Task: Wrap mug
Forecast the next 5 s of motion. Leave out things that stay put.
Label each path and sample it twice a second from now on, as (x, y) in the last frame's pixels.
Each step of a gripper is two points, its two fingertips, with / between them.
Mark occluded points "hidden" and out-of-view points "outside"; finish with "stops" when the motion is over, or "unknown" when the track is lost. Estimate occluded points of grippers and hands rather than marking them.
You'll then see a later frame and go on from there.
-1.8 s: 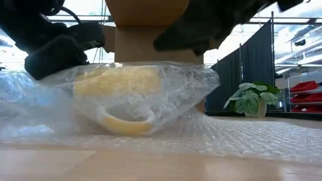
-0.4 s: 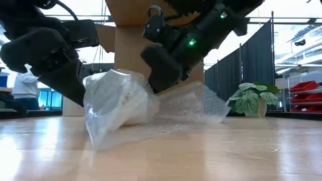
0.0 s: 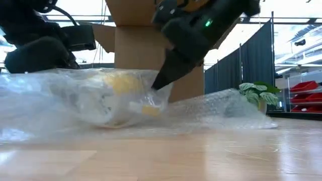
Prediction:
yellow mug: (115, 100) (123, 101) (123, 101) (124, 100) (122, 100) (120, 100) (121, 100) (124, 99) (113, 94) (102, 97) (90, 99)
clear bubble wrap: (121, 107) (116, 107) (116, 107) (114, 107) (115, 107) (120, 107) (126, 106) (114, 102) (95, 94) (93, 96) (91, 98)
left gripper: (79, 103)/(83, 102) (77, 104)/(81, 103) (74, 106)/(86, 102) (57, 109)/(77, 104) (64, 109)/(81, 104) (84, 105)/(94, 102) (91, 99)/(100, 96) (100, 94)/(104, 93) (105, 87)/(110, 86) (114, 76)/(118, 75) (123, 65)/(126, 63)
right gripper: (155, 90)/(151, 88) (269, 85)/(265, 84) (240, 115)/(235, 113) (253, 118)/(248, 116) (225, 114)/(220, 111) (205, 107)/(198, 103) (293, 105)/(284, 103) (213, 107)/(209, 105) (154, 80)/(150, 76) (144, 90)/(140, 86) (135, 100)/(130, 95)

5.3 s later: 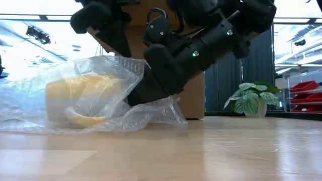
yellow mug: (83, 100) (82, 100) (80, 100) (77, 100) (75, 100) (75, 101) (79, 100) (80, 100) stops
clear bubble wrap: (90, 99) (94, 98) (98, 97) (114, 98) (106, 107) (103, 109) (103, 104) (91, 92) (84, 82) (86, 79) (89, 77)
left gripper: (128, 58)/(131, 56) (124, 67)/(130, 64) (120, 75)/(130, 72) (125, 82)/(134, 78) (135, 77)/(139, 75) (93, 54)/(96, 53) (51, 91)/(70, 86) (63, 103)/(80, 97) (86, 100)/(95, 97) (91, 99)/(97, 96) (91, 99)/(97, 96)
right gripper: (129, 106)/(124, 101) (132, 100)/(127, 96) (134, 95)/(131, 91) (138, 65)/(134, 61) (173, 59)/(169, 55) (243, 106)/(239, 101) (232, 115)/(224, 108) (160, 90)/(156, 86) (117, 87)/(115, 82) (128, 88)/(125, 84) (150, 88)/(147, 84)

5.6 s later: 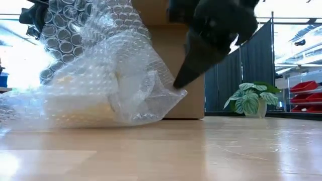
yellow mug: (82, 100) (82, 100) (82, 100) (82, 101) (83, 101) (80, 101) (85, 101) (91, 100) (94, 100) (92, 100) (89, 100)
clear bubble wrap: (93, 75) (91, 74) (90, 72) (88, 70) (85, 72) (77, 71) (79, 70) (82, 70) (85, 72) (81, 78) (85, 89)
right gripper: (177, 89)/(173, 85) (177, 92)/(173, 88) (177, 96)/(173, 92) (177, 99)/(173, 95) (131, 95)/(127, 89) (97, 93)/(94, 87) (111, 103)/(108, 98) (143, 100)/(138, 95) (183, 78)/(177, 71) (149, 79)/(144, 70) (118, 87)/(113, 81)

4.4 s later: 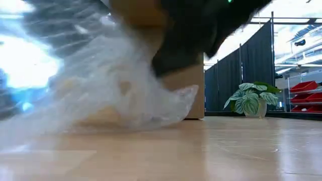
yellow mug: (94, 100) (88, 100) (93, 100) (98, 100) (102, 100) (106, 100) (115, 99) (121, 100) (122, 100) (123, 100) (127, 100)
clear bubble wrap: (80, 75) (83, 88) (92, 92) (101, 95) (107, 98) (111, 97) (117, 95) (116, 94) (117, 93) (117, 92) (112, 94)
left gripper: (94, 99)/(99, 97) (95, 99)/(100, 97) (100, 99)/(105, 97) (105, 99)/(110, 97) (109, 98)/(114, 96) (111, 97)/(116, 95) (111, 98)/(116, 96) stops
right gripper: (157, 77)/(151, 67) (116, 86)/(112, 80) (124, 90)/(118, 84) (132, 94)/(123, 87) (130, 95)/(121, 86) (127, 89)/(121, 81) (142, 80)/(137, 74) (153, 72)/(149, 67) (178, 57)/(174, 52) (170, 74)/(164, 69) (155, 83)/(149, 78)

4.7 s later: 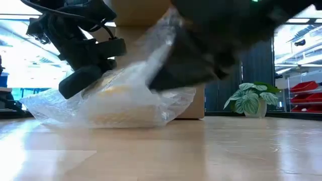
yellow mug: (123, 100) (129, 100) (136, 99) (140, 97) (133, 96) (135, 97) (136, 97) (148, 93) (169, 88) (190, 83) (235, 86)
clear bubble wrap: (117, 92) (108, 95) (111, 96) (112, 96) (108, 98) (123, 92) (120, 93) (127, 94) (148, 92) (169, 90) (222, 89)
left gripper: (111, 101)/(115, 99) (112, 100)/(116, 98) (116, 103)/(120, 101) (117, 104)/(122, 102) (113, 101)/(118, 99) (114, 104)/(118, 102) (113, 106)/(117, 104) (125, 104)/(130, 102) (146, 100)/(150, 97) (166, 96)/(171, 93) (206, 103)/(210, 100)
right gripper: (155, 93)/(148, 87) (155, 77)/(150, 72) (162, 70)/(158, 66) (167, 71)/(163, 68) (159, 81)/(155, 77) (181, 69)/(177, 62) (180, 74)/(176, 69) (179, 77)/(175, 74) (191, 68)/(186, 65) (202, 59)/(197, 56) (229, 63)/(223, 61)

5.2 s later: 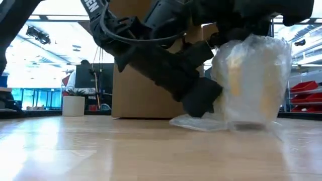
yellow mug: (253, 87) (242, 89) (234, 89) (228, 90) (221, 91) (220, 92) (196, 90) (168, 86) (161, 86) (163, 87) (165, 88)
clear bubble wrap: (244, 89) (236, 90) (228, 90) (224, 89) (220, 87) (221, 87) (197, 85) (169, 83) (163, 82) (165, 82) (166, 81)
left gripper: (222, 106)/(226, 103) (182, 91)/(187, 75) (184, 48)/(186, 43) (190, 52)/(190, 48) (196, 56)/(195, 52) (202, 49)/(200, 45) (188, 38)/(186, 33) (162, 44)/(164, 38) (150, 50)/(155, 45) (150, 51)/(154, 47) (148, 53)/(153, 50)
right gripper: (240, 64)/(234, 63) (233, 69)/(227, 67) (225, 69)/(219, 68) (222, 68)/(216, 66) (219, 66)/(213, 65) (219, 70)/(213, 68) (197, 65)/(191, 63) (177, 58)/(171, 55) (192, 52)/(186, 45) (221, 44)/(216, 31) (237, 39)/(233, 22)

